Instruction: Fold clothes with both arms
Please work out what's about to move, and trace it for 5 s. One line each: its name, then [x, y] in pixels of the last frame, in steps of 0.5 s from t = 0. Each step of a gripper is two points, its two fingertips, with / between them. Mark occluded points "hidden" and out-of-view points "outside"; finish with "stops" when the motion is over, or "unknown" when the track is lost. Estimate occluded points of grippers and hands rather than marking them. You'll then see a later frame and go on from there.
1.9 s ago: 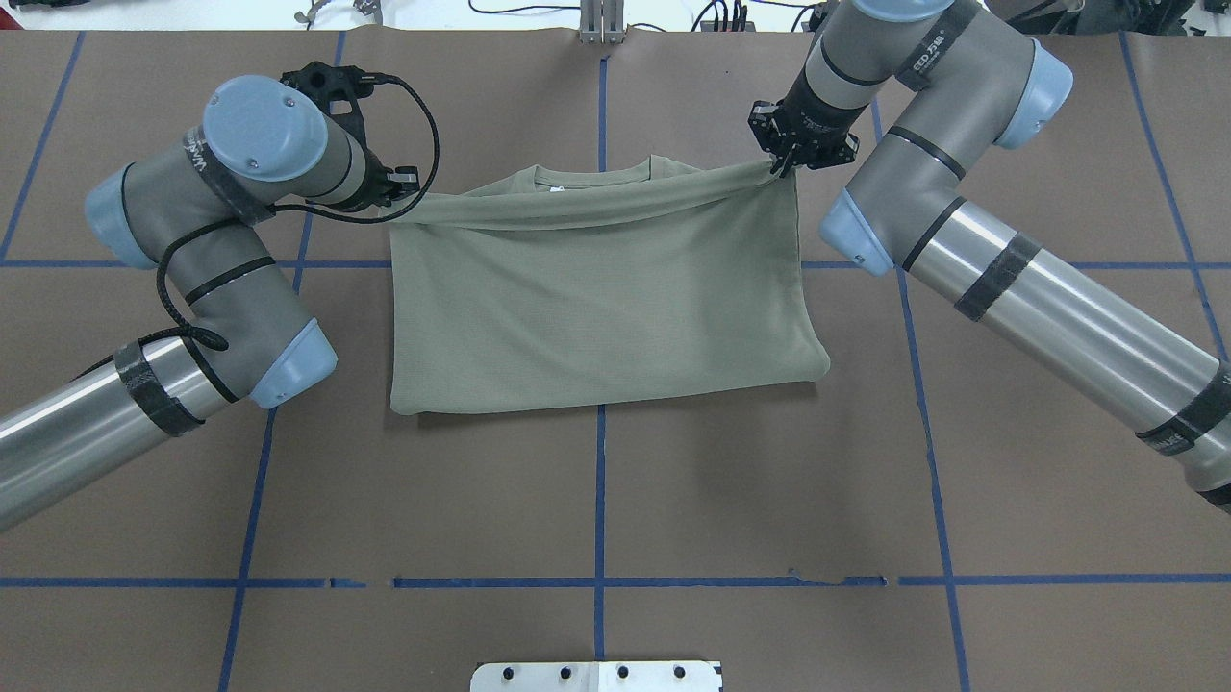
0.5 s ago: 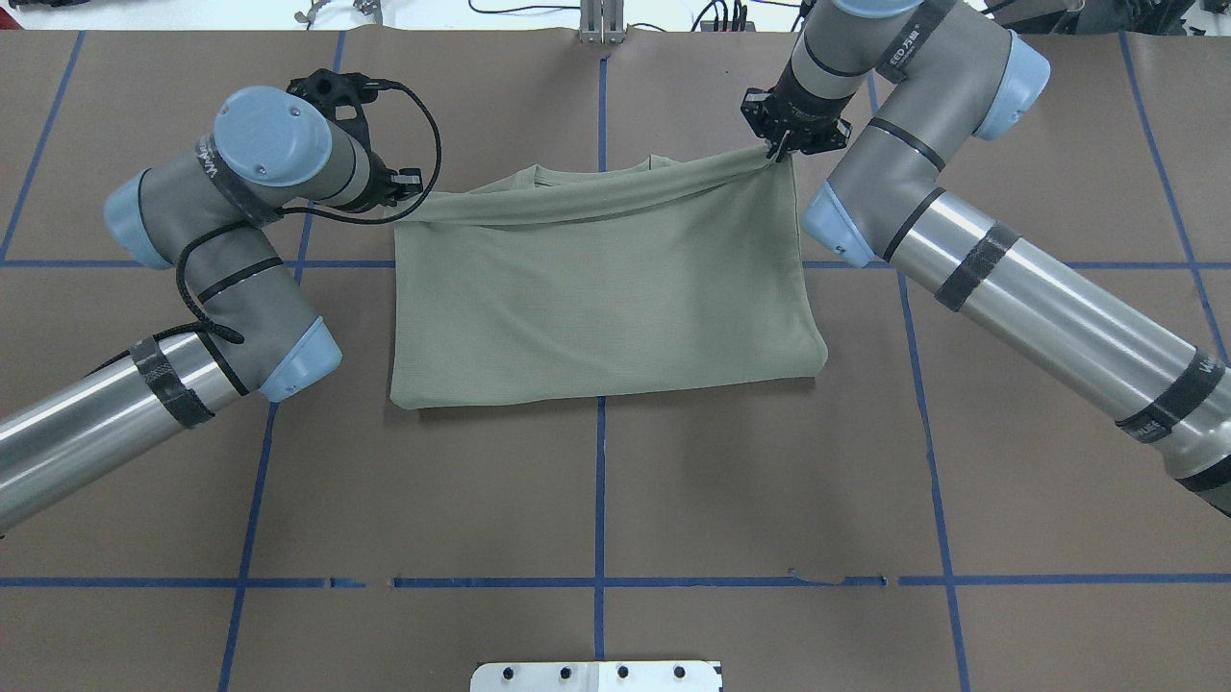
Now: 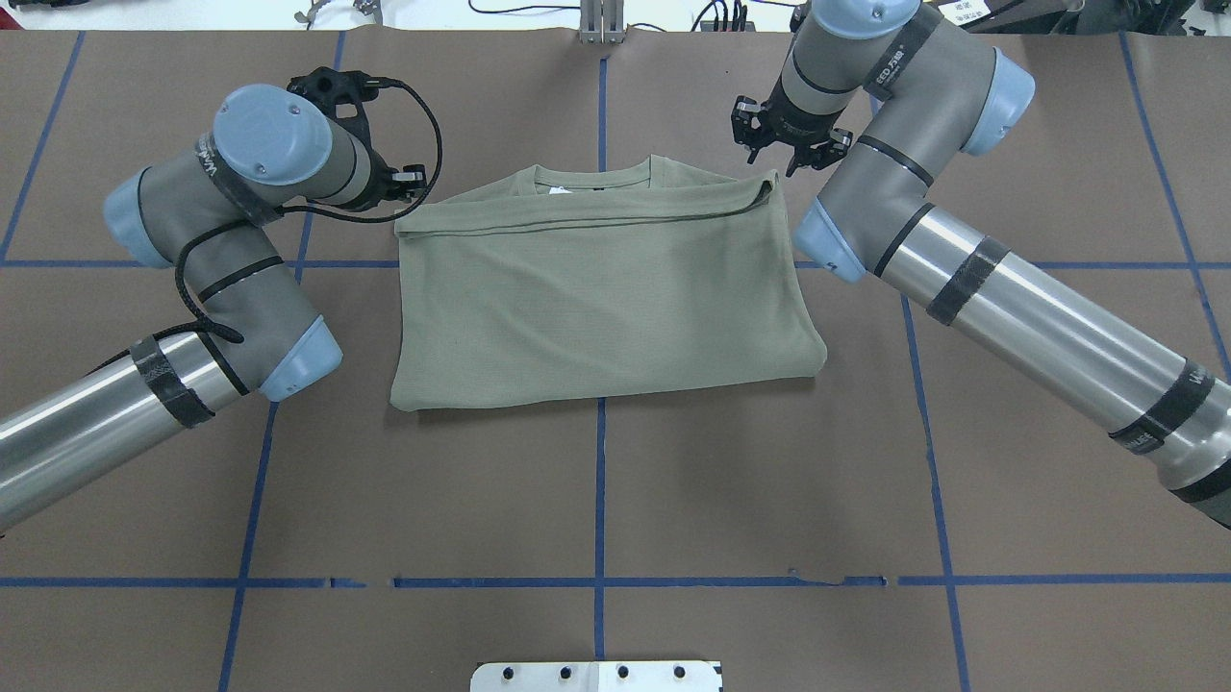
olive green T-shirt: [606, 286] [606, 286] [606, 286] [606, 286] [612, 292] [651, 330] [690, 367] [729, 410] [756, 459] stops
robot's left gripper: [379, 198]/[404, 196] [359, 193]/[427, 186] [361, 189]/[431, 181] [364, 187]/[434, 178] [363, 188]/[433, 178] [364, 189]/[434, 178] [364, 186]/[436, 175] [366, 187]/[439, 176] [378, 213]/[452, 203] [462, 354]/[533, 336] [509, 447]/[576, 417]
robot's right gripper: [754, 159]/[786, 169] [743, 191]/[809, 210] [769, 305]/[837, 319] [771, 351]/[838, 362] [784, 358]/[822, 364] [806, 362]/[809, 362] [857, 426]/[860, 426] [895, 595]/[898, 595] [879, 669]/[919, 667] [853, 503]/[931, 513] [852, 401]/[928, 418]

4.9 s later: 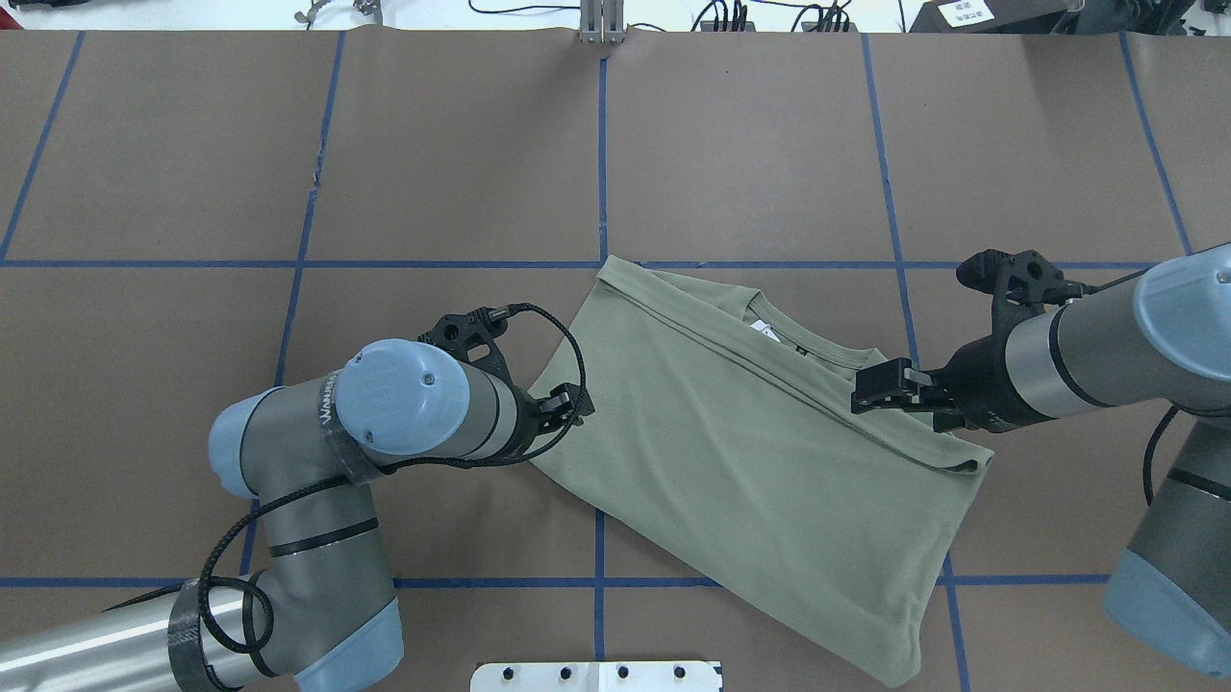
olive green T-shirt: [756, 459] [756, 459] [757, 459] [757, 459] [744, 447] [670, 397] [590, 344] [590, 318] [586, 308] stops
robot's left gripper: [507, 443]/[575, 414] [511, 452]/[575, 422] [501, 452]/[558, 426] [528, 444]/[546, 434] [518, 394]/[522, 392] [451, 279]/[456, 277] [456, 180]/[460, 179] [523, 118]/[527, 116] [514, 106]/[541, 98] [464, 98]/[529, 85] [389, 154]/[457, 146]
robot's right gripper: [854, 406]/[929, 423] [847, 391]/[922, 409] [848, 389]/[922, 407] [849, 388]/[924, 406] [851, 386]/[926, 404] [854, 378]/[928, 398] [856, 373]/[930, 392] [860, 367]/[934, 387] [858, 361]/[932, 382] [824, 346]/[896, 366] [755, 328]/[829, 340]

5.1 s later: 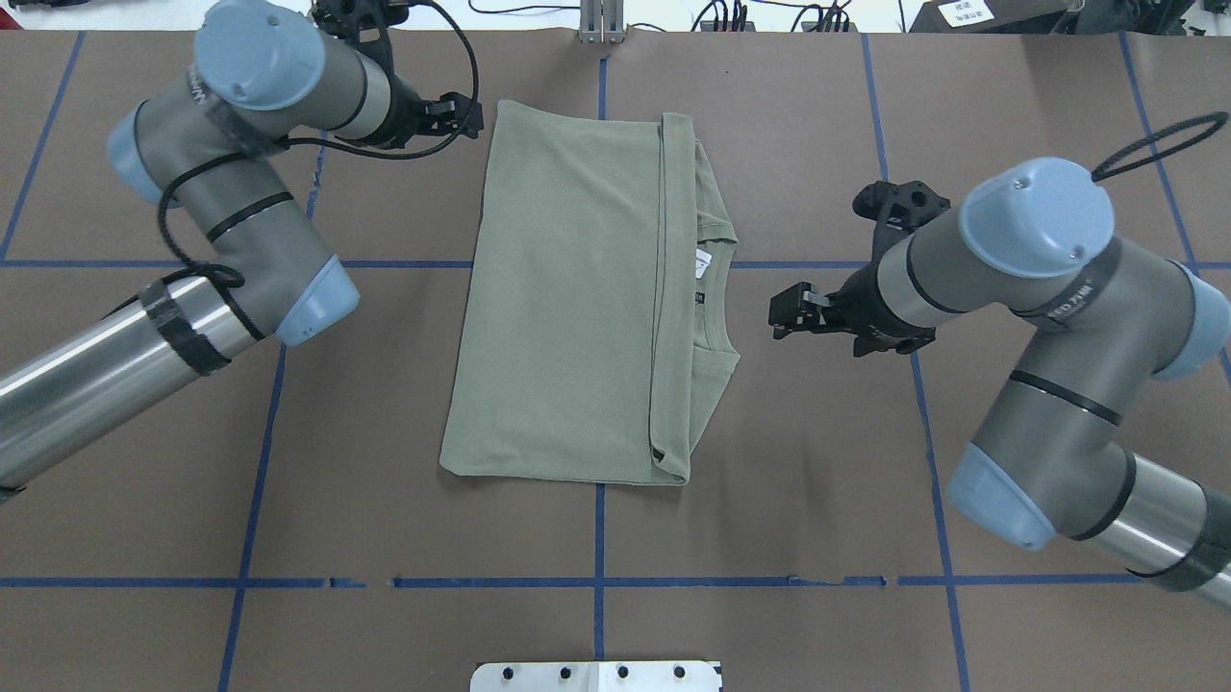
robot's left gripper: [380, 163]/[449, 155] [354, 196]/[427, 188] [351, 207]/[425, 199] [358, 221]/[431, 214] [358, 222]/[431, 215] [361, 226]/[433, 219] stops
robot's right gripper: [741, 327]/[816, 337] [658, 346]/[732, 347] [634, 398]/[707, 394] [640, 413]/[711, 405] [648, 430]/[719, 421] [660, 439]/[731, 431] [705, 455]/[776, 444] [751, 458]/[825, 444] [695, 416]/[767, 398] [662, 407]/[731, 390] [668, 421]/[736, 403]

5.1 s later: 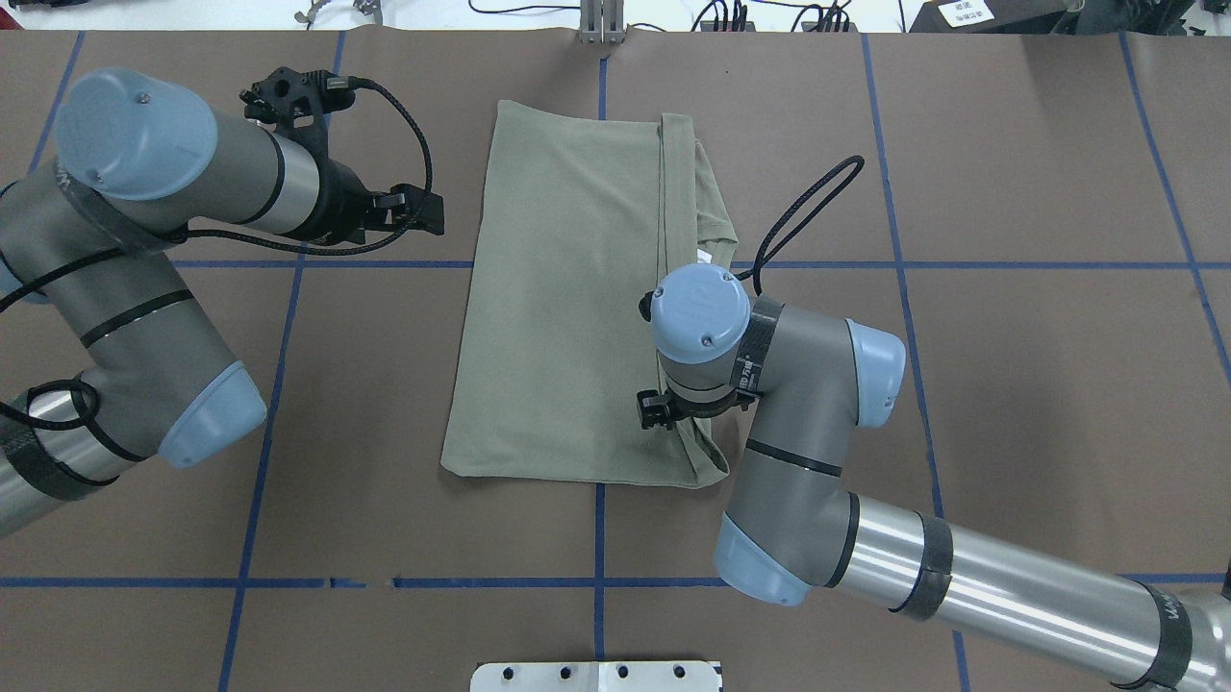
robot's left gripper: [367, 233]/[439, 225] [370, 234]/[442, 227] [380, 241]/[452, 233] [383, 241]/[455, 233] [380, 233]/[453, 224] [382, 224]/[456, 215] stops
robot's right gripper: [671, 422]/[739, 404] [706, 416]/[774, 399] [763, 411]/[831, 392] [745, 357]/[816, 341] [662, 304]/[731, 286] [671, 263]/[734, 244] [681, 259]/[744, 239] [673, 262]/[735, 243] [669, 270]/[731, 251] stops

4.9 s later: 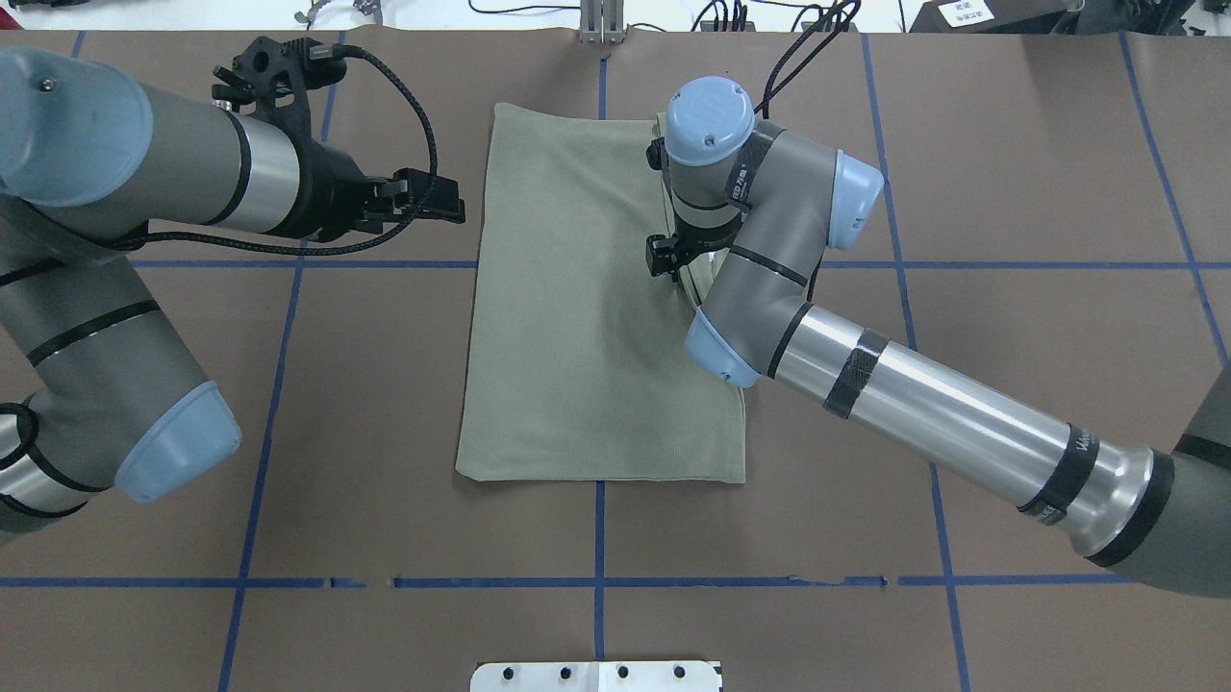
robot's left gripper: [385, 221]/[460, 212] [385, 221]/[460, 211] [386, 220]/[461, 211] [387, 219]/[463, 210] [387, 220]/[463, 210] [384, 218]/[459, 208] [381, 216]/[456, 206] [375, 210]/[450, 200] [370, 202]/[445, 191] stops
robot's right gripper: [676, 276]/[738, 256] [682, 271]/[744, 252] [700, 270]/[761, 251] [718, 257]/[779, 238] [741, 245]/[803, 223] [701, 200]/[764, 179] [675, 165]/[735, 143] [671, 163]/[729, 139] [667, 171]/[725, 148] [670, 175]/[727, 151] [687, 171]/[744, 148]

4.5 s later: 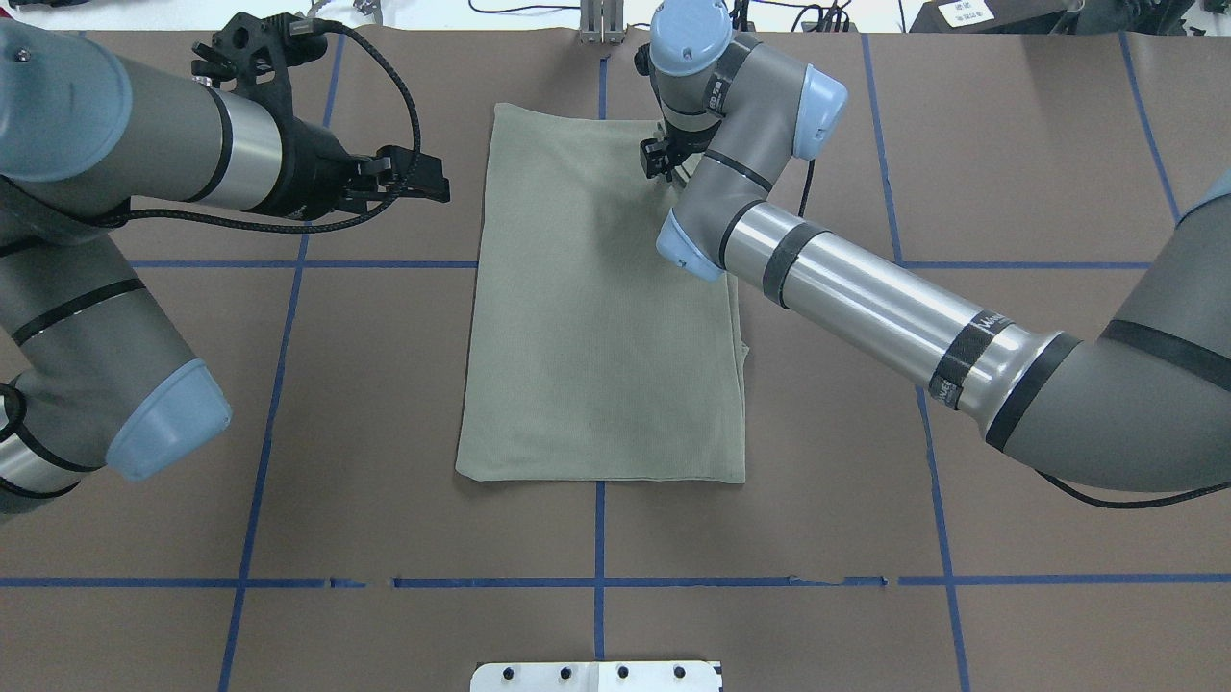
robot's left gripper: [369, 201]/[444, 190] [365, 198]/[440, 187] [364, 197]/[439, 186] [365, 205]/[440, 193] [415, 298]/[486, 276] [474, 419]/[542, 388] [463, 435]/[529, 404] [449, 449]/[515, 419] [447, 460]/[513, 432] [452, 458]/[509, 433] [473, 450]/[497, 440]
robot's right gripper: [671, 175]/[728, 151] [689, 170]/[746, 147] [725, 146]/[782, 122] [711, 135]/[772, 112] [723, 174]/[790, 155] [734, 233]/[804, 218] [729, 255]/[800, 241] [734, 259]/[804, 245] stops

